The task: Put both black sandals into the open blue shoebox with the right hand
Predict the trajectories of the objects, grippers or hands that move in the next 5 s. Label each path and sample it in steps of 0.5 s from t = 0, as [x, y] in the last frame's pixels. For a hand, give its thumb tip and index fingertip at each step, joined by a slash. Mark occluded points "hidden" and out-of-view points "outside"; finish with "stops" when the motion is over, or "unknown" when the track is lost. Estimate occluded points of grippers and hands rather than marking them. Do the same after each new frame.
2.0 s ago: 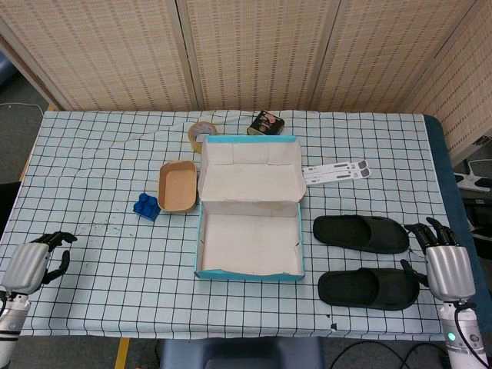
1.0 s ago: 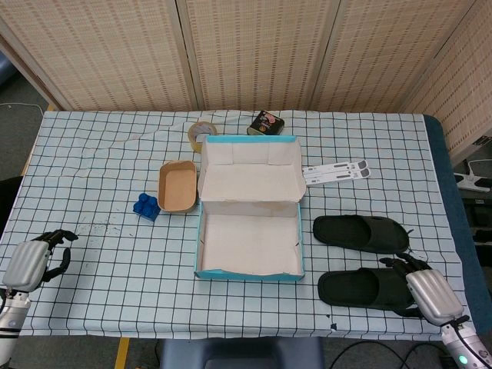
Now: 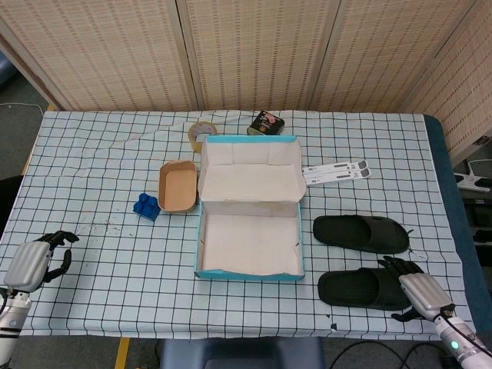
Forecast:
black sandal: [368, 289] [368, 289] [368, 289] [368, 289] [368, 285] [369, 272] [357, 256] [298, 255] [259, 242] [259, 254] [254, 253]
right robot hand: [392, 316]/[378, 261] [388, 311]/[377, 259] [387, 313]/[374, 262] [386, 309]/[376, 260] [387, 304]/[378, 262] [390, 293]/[383, 251] [381, 280]/[374, 233] [323, 271]/[311, 226] [283, 252]/[272, 214] [278, 256]/[268, 224] [272, 254]/[262, 225]

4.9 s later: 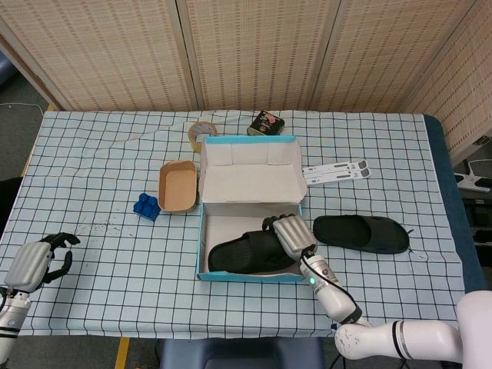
black sandal: [255, 252] [249, 258] [253, 261] [256, 262] stops
black sandal: [361, 234] [361, 234] [361, 234] [361, 234] [361, 234] [361, 234] [361, 234] [361, 234] [362, 234] [354, 223] [288, 218]
right robot hand: [273, 254]/[263, 224] [269, 256]/[258, 229] [275, 254]/[257, 215] [281, 253]/[260, 215] [286, 248]/[263, 212] [307, 236]/[296, 209] [363, 262]/[353, 212] [365, 257]/[359, 210] [364, 252]/[357, 215] [357, 242]/[350, 205] [298, 237]/[286, 201]

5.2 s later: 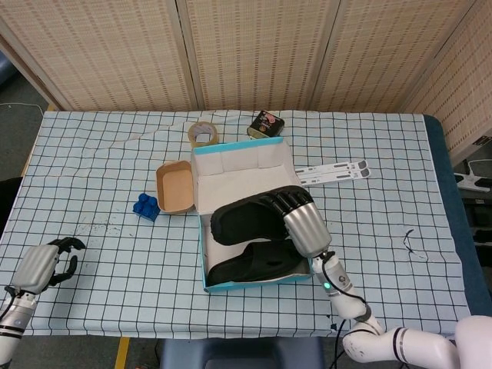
black sandal: [257, 262] [257, 262] [257, 262] [260, 262] [260, 267] [262, 272] [266, 273] [268, 272] [271, 270] [275, 267] [275, 265]
black sandal: [261, 216] [234, 214] [241, 218] [249, 220] [252, 227] [256, 232] [261, 232] [262, 230] [265, 228] [269, 226] [270, 224]
open blue shoebox: [250, 214] [250, 214] [250, 214] [252, 212] [250, 213] [253, 216] [257, 216] [259, 216] [262, 214] [266, 211] [268, 209]
right robot hand: [275, 235]/[260, 199] [246, 234]/[229, 200] [249, 238]/[233, 205] [255, 240]/[240, 207] [258, 244]/[243, 212] [263, 247]/[247, 216] [267, 246]/[250, 213] [269, 243]/[251, 205] [272, 239]/[255, 202] [275, 238]/[258, 200] [276, 236]/[262, 197]

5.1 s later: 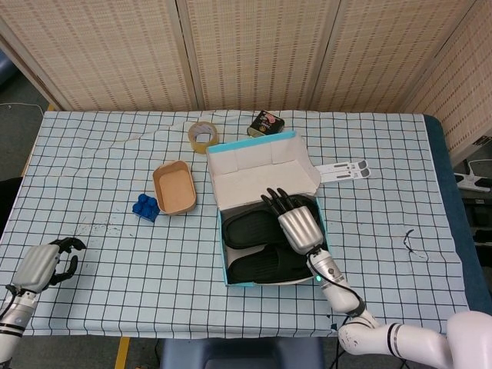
black sandal: [275, 264] [268, 252] [268, 251] [266, 254] [267, 254] [268, 254] [270, 255] [279, 257] [281, 263] stops
black sandal: [271, 223] [265, 218] [266, 218] [264, 220] [264, 220] [264, 221] [267, 226] [277, 229] [275, 234] stops
open blue shoebox: [268, 208] [266, 201] [266, 201] [266, 202] [266, 202] [266, 202] [268, 204] [280, 206] [271, 213] stops
right robot hand: [277, 235]/[262, 196] [275, 235]/[258, 203] [278, 236]/[264, 198] [276, 238]/[258, 201] [258, 243]/[241, 207] [249, 247]/[237, 219] [253, 247]/[245, 222] [263, 244]/[258, 217] [262, 246]/[250, 222] [293, 244]/[282, 215] [370, 255]/[368, 214]

